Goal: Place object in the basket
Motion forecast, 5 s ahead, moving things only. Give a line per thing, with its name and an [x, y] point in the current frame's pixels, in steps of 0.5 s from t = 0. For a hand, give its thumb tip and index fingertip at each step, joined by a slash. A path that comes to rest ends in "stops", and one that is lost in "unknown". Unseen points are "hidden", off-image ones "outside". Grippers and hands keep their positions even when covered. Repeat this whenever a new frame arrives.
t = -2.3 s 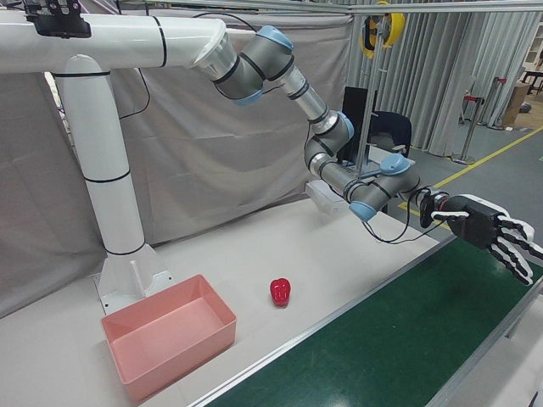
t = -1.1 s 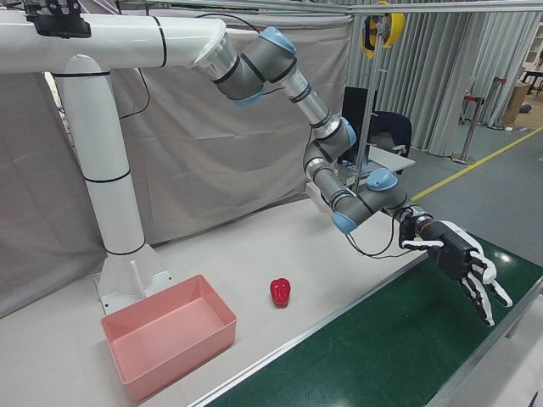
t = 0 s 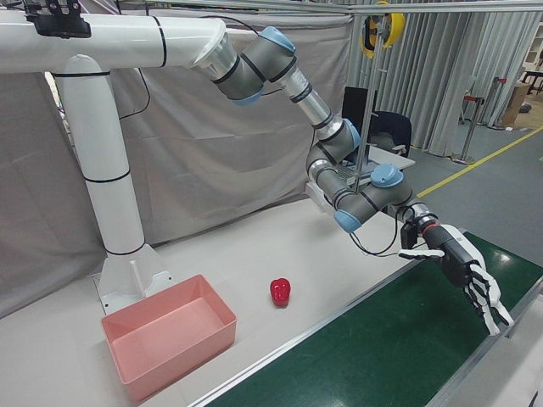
five-fingered robot hand: [399, 253]/[494, 305] [402, 253]/[496, 302] [406, 252]/[498, 298] [409, 247]/[501, 292] [410, 245]/[502, 290] [411, 243]/[503, 288] [412, 241]/[504, 285] [412, 238]/[504, 282] [412, 235]/[505, 279] stops

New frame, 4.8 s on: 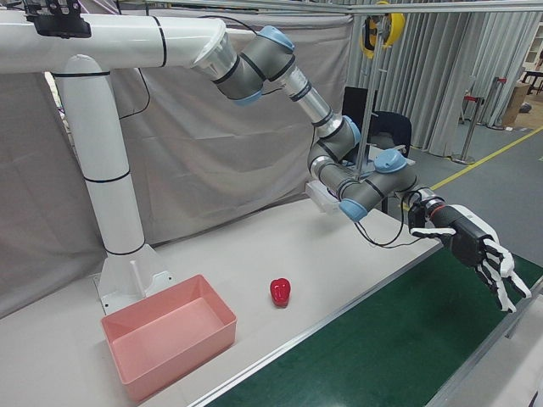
red plush toy: hidden hidden hidden hidden [246, 405] [253, 405] [265, 405] [274, 405] [284, 405] [298, 405] [310, 405]
five-fingered robot hand: [411, 231]/[504, 276] [411, 231]/[504, 275] [411, 231]/[503, 275] [411, 231]/[503, 275] [411, 233]/[503, 273] [412, 240]/[504, 274] [413, 247]/[507, 275] [411, 244]/[507, 276] [409, 241]/[507, 277] [407, 243]/[503, 277] [403, 243]/[497, 274]

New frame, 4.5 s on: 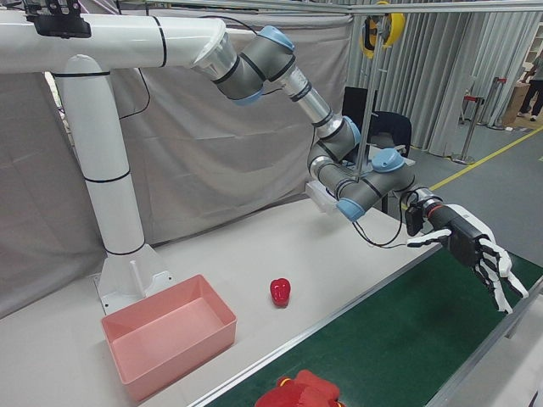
red plush toy: [300, 405] [311, 405] [323, 402] [334, 394] [344, 386] [353, 379] [361, 373] [370, 367] [379, 359] [388, 352] [393, 345]
five-fingered robot hand: [407, 243]/[503, 276] [402, 243]/[496, 274] [395, 248]/[486, 278] [382, 266]/[469, 299] [372, 278]/[456, 314] [370, 281]/[455, 319] [369, 284]/[454, 322] [368, 288]/[453, 324] [360, 296]/[442, 335] [351, 308]/[426, 348] [359, 318]/[416, 349]

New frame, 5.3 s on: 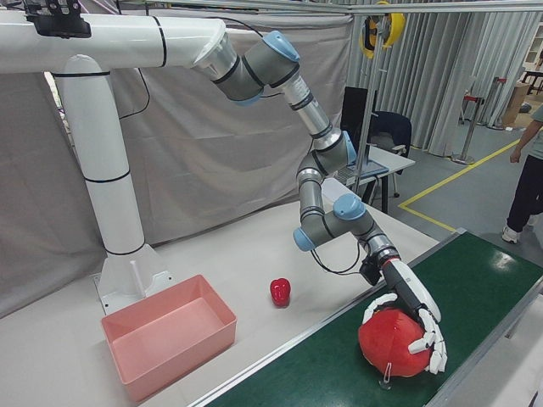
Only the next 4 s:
red plush toy: [395, 341] [391, 317] [338, 303] [272, 292] [206, 280] [193, 295] [191, 316] [191, 328] [194, 326]
five-fingered robot hand: [364, 323]/[410, 350] [366, 302]/[406, 318] [319, 287]/[349, 306] [257, 275]/[275, 299] [195, 263]/[202, 293] [183, 268]/[184, 301] [181, 276]/[177, 313] [187, 262]/[186, 303] [204, 219]/[215, 264]

